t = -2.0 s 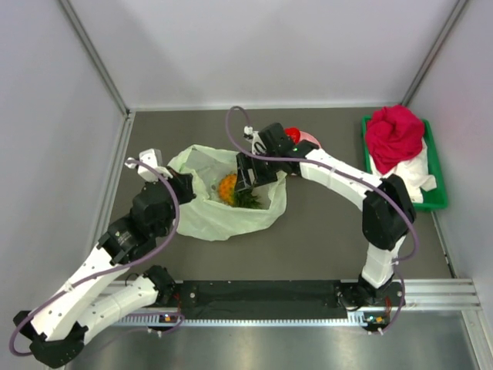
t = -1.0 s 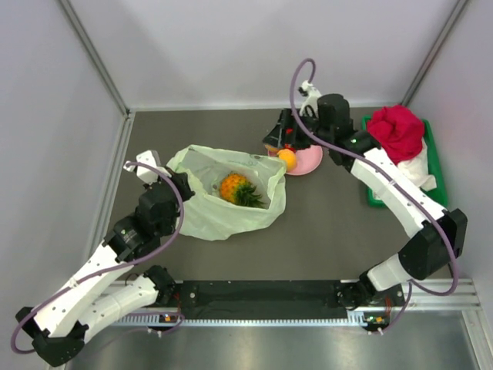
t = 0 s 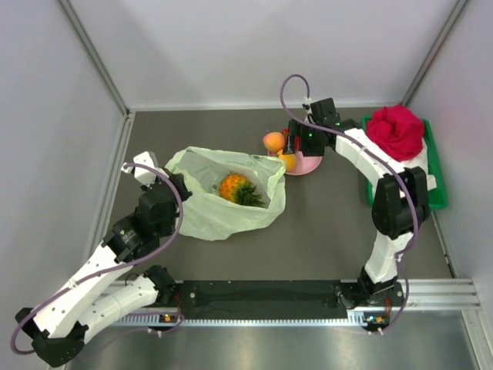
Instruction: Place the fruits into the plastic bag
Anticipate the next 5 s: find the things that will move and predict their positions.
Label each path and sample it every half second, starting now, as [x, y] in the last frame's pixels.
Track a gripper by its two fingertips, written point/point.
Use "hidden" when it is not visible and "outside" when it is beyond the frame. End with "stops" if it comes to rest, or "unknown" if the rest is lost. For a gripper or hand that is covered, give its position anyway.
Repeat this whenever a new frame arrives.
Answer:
orange: [287, 160] [287, 160] [287, 160] [287, 160] [288, 161] [292, 163] [299, 165] [303, 157] [288, 150] [247, 165] [229, 181]
peach: [273, 142] [273, 142] [273, 142] [273, 142] [273, 142] [276, 147] [280, 153] [282, 156] [281, 156] hidden hidden
robot's right gripper: [285, 153]/[303, 154] [283, 153]/[301, 154] [279, 152]/[298, 153] [278, 157]/[296, 157] [279, 157]/[297, 157] [281, 158]/[296, 158] [292, 158]/[308, 158] [298, 156]/[313, 156] [296, 135]/[312, 135] [243, 157]/[257, 151] [221, 174]/[236, 167]

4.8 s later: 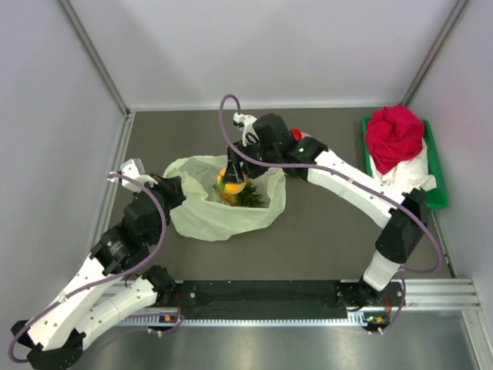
orange: [231, 181] [225, 180] [221, 199] [220, 207] [211, 221] [203, 230] stops
robot's right gripper: [225, 179]/[239, 172] [217, 179]/[232, 172] [204, 204]/[217, 194] [209, 210]/[222, 200] [208, 213]/[224, 200] [208, 209]/[225, 196] [217, 189]/[233, 177] [244, 160]/[263, 154] [278, 134]/[297, 135] [284, 136]/[304, 137] [282, 133]/[302, 132]

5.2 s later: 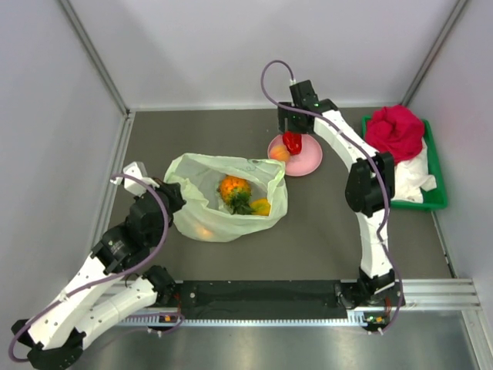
red bell pepper: [292, 141] [292, 141] [292, 141] [294, 141] [297, 142] [303, 132] [302, 124] [291, 123] [263, 148] [250, 170] [232, 188]
robot's right gripper: [282, 133]/[303, 132] [282, 136]/[302, 136] [282, 141]/[301, 140] [284, 143]/[301, 142] [287, 143]/[304, 141] [294, 133]/[311, 133] [293, 125]/[310, 125] [289, 117]/[306, 116] [253, 149]/[269, 143] [240, 174]/[255, 167] [222, 194]/[235, 185]

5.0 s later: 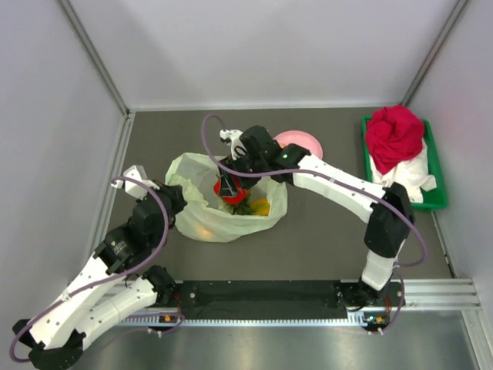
red bell pepper: [230, 190] [220, 184] [219, 190] [220, 194] hidden hidden [205, 198] stops
robot's right gripper: [221, 194]/[235, 185] [211, 186]/[225, 177] [210, 196]/[224, 186] [210, 200]/[226, 189] [209, 201]/[227, 189] [209, 193]/[227, 181] [213, 182]/[230, 170] [249, 149]/[269, 143] [274, 136]/[296, 134] [274, 143]/[296, 140] [275, 148]/[297, 145]

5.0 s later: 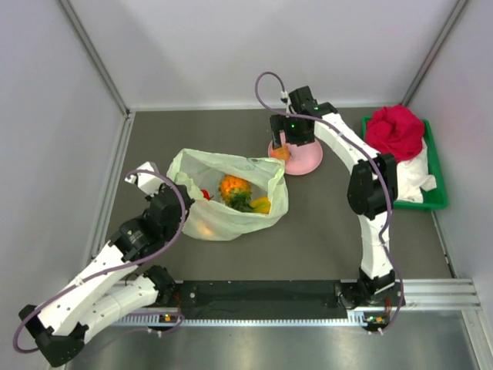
peach: [280, 153] [280, 153] [281, 152] [281, 152] [282, 153] [287, 144] [287, 127] [243, 160] [217, 183] [216, 185] [212, 198]
robot's right gripper: [275, 148]/[297, 145] [272, 152]/[294, 148] [270, 154]/[291, 152] [269, 156]/[289, 154] [272, 156]/[288, 155] [277, 145]/[295, 144] [277, 121]/[296, 118] [228, 167]/[243, 159] [206, 187]/[221, 177] [205, 191]/[220, 181] [201, 204]/[217, 192]

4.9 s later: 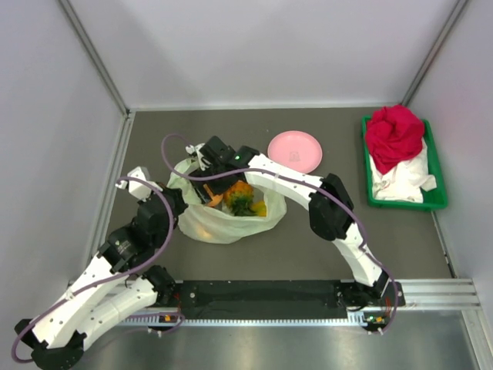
pale green plastic bag: [227, 201] [227, 202] [226, 202] [227, 201] [227, 200] [227, 200] [227, 195] [223, 168] [234, 183] [243, 186] [246, 187]
toy pineapple: [239, 197] [239, 197] [239, 197] [239, 197] [239, 197] [239, 197] [239, 193] [243, 168] [250, 185] [260, 190] [263, 189]
orange: [204, 232] [204, 233] [204, 233] [204, 233] [204, 233] [204, 233] [205, 230] [210, 214] [220, 229] [229, 231] [229, 229]
red bell pepper: hidden hidden [203, 200] [203, 200] [203, 200] [203, 200] [203, 197] [203, 181] hidden hidden hidden
yellow fruit: [259, 209] [260, 209] [260, 209] [260, 209] [260, 209] [260, 209] [262, 207] hidden hidden hidden [287, 192]
robot's left gripper: [178, 190]/[179, 190] [176, 191]/[176, 191] [174, 191]/[174, 191] [174, 191]/[175, 191] [175, 191]/[175, 191] [175, 191]/[175, 191] [174, 186]/[174, 186] [134, 145]/[134, 145] [167, 150]/[167, 150] [196, 148]/[196, 148] [191, 149]/[204, 145]
robot's right gripper: [201, 203]/[217, 192] [197, 202]/[215, 188] [202, 197]/[221, 183] [236, 174]/[257, 162] [273, 176]/[293, 173] [273, 172]/[288, 170] [279, 158]/[279, 158] [295, 94]/[295, 94] [288, 122]/[288, 122] [291, 124]/[291, 124] [293, 137]/[302, 136]

